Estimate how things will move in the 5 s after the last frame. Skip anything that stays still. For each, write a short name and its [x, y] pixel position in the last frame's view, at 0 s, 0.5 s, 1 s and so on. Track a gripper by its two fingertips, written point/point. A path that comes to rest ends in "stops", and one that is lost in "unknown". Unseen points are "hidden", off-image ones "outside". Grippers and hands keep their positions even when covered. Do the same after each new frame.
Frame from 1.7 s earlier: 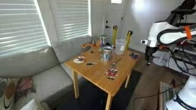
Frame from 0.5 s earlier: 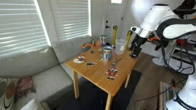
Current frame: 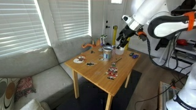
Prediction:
metal cup with blue label: [107, 53] [107, 53] [107, 53] [107, 53] [107, 53] [103, 51] [101, 50] [100, 51] [99, 53] [99, 54] [101, 54]
gripper: [117, 41]/[117, 48] [114, 45]/[114, 51] [111, 47]/[111, 53] [108, 49]/[108, 54] [105, 51]/[104, 54] [102, 50]/[102, 50] [101, 52]/[101, 53] [100, 55]/[100, 59] [100, 56]/[100, 64] [100, 58]/[99, 66] [100, 58]/[98, 66]

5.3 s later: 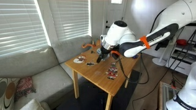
metal cup with blue label: [104, 53] [104, 53] [104, 53] [101, 53] [98, 54] [96, 53] [95, 53] [96, 53] [96, 53] hidden hidden
gripper: [102, 56]/[98, 62] [103, 52]/[96, 56] [104, 49]/[96, 50] [105, 47]/[97, 46] [107, 48]/[99, 47] [102, 49]/[95, 47] [99, 50]/[92, 48] [98, 53]/[91, 51] [98, 52]/[92, 51] [99, 50]/[92, 50] [100, 48]/[93, 49]

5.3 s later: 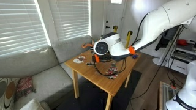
metal cup with blue label: hidden hidden [99, 49] [99, 49] [98, 49] [98, 50] [100, 52] [101, 56] stops
gripper: [101, 47]/[94, 48] [103, 48]/[96, 49] [103, 48]/[96, 49] [104, 50]/[95, 52] [103, 50]/[95, 52] [104, 52]/[95, 54] [104, 55]/[95, 57] [103, 58]/[94, 59] [107, 59]/[98, 61] [109, 58]/[99, 59] [115, 48]/[105, 47]

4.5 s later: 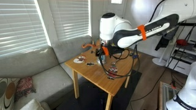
clear plastic container: [120, 47] [120, 47] [120, 47] [120, 47] [120, 47] [120, 47] [120, 47] [120, 45] [119, 42] [118, 39] [112, 38]
gripper: [110, 57]/[100, 58] [115, 47]/[105, 47] [120, 44]/[111, 43] [121, 43]/[112, 43] [128, 37]/[120, 37] [133, 37]/[125, 37] [130, 41]/[123, 41] [126, 45]/[122, 44] [124, 43]/[123, 43] [123, 37]/[123, 37] [117, 34]/[117, 34]

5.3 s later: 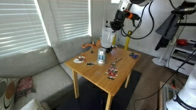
clear plastic container: [108, 38] [106, 39] [105, 40] [104, 41] stops
gripper: [113, 34]/[113, 34] [110, 36]/[110, 36] [109, 37]/[109, 37] [108, 37]/[108, 37] [107, 37]/[107, 37] [109, 38]/[106, 38] [111, 35]/[104, 34] [114, 29]/[107, 28] [124, 29]/[117, 28] [126, 38]/[121, 38] [126, 39]/[121, 39]

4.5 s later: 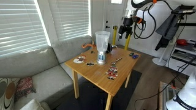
metal spoon: [117, 61] [117, 61] [117, 61] [117, 61] [117, 61] [117, 61] [117, 61] [118, 61] [118, 61] [120, 55] [122, 44]
gripper: [126, 38]/[121, 39] [126, 39]/[121, 39] [127, 45]/[119, 45] [127, 53]/[119, 53] [127, 59]/[118, 57] [124, 61]/[117, 59] [122, 61]/[115, 59] [119, 61]/[118, 60] [119, 60]/[118, 60] [120, 54]/[120, 54] [123, 43]/[122, 42]

